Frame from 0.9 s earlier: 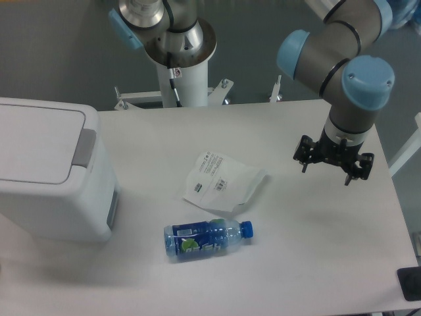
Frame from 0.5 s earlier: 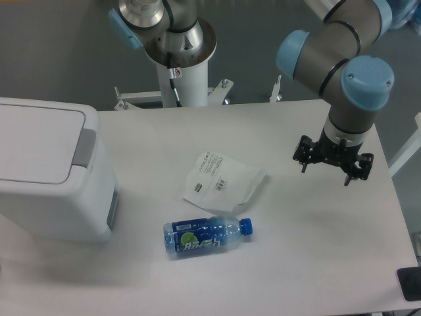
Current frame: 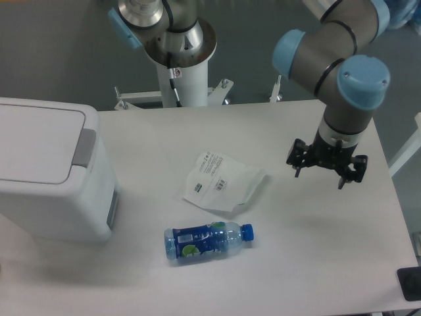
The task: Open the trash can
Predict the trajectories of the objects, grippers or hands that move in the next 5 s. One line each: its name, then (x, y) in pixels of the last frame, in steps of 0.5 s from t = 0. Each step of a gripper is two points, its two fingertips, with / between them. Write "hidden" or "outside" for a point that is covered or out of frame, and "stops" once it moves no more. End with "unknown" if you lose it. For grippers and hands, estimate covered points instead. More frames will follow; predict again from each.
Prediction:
white trash can lid: (38, 144) (38, 144) (38, 144) (38, 144) (38, 144) (38, 144) (38, 144) (5, 74) hidden hidden hidden
gripper: (339, 186)/(300, 174) (308, 195)/(266, 193) (254, 187)/(208, 180) (193, 161)/(146, 150) (141, 160)/(93, 147) (131, 159)/(84, 145) (133, 161)/(86, 147) (134, 163)/(87, 150) (136, 163)/(89, 149) (177, 164)/(128, 151) (268, 176)/(224, 165)

